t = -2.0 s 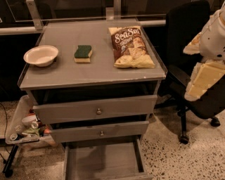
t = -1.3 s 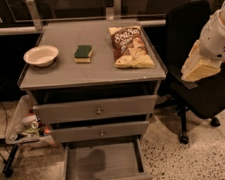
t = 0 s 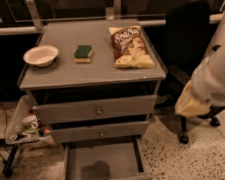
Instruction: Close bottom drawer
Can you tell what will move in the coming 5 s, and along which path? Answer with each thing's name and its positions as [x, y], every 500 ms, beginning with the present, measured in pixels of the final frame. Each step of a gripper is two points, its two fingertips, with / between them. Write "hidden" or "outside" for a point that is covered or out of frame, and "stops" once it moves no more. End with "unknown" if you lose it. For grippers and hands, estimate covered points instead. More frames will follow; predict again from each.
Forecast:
robot gripper with yellow fingers: [175, 108]/[177, 112] [172, 126]/[174, 130] [169, 145]/[171, 149] [164, 155]/[166, 159] [159, 165]/[161, 169] [155, 174]/[157, 178] [154, 179]/[156, 179] [153, 179]/[155, 179] outside outside outside

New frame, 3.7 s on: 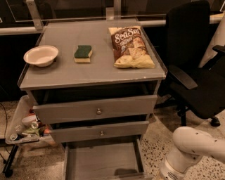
robot gripper with yellow fingers: [153, 179]/[155, 179] outside outside outside outside outside outside outside outside [131, 178]/[131, 179] [131, 177]/[131, 179]

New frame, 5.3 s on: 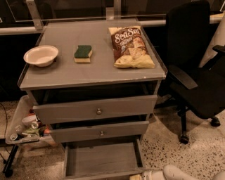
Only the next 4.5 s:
gray wooden drawer: [104, 157] [104, 154] [103, 151] [103, 147] [103, 146] [103, 145] [102, 141] [102, 138] [102, 136] [102, 136]
robot gripper with yellow fingers: [130, 176]/[130, 179] [131, 172]/[131, 174] [131, 167]/[131, 169] [132, 160]/[132, 163] [132, 158]/[132, 160] [131, 156]/[131, 159] [132, 152]/[131, 154] [132, 144]/[131, 146] [131, 139]/[130, 141] [131, 137]/[130, 139]

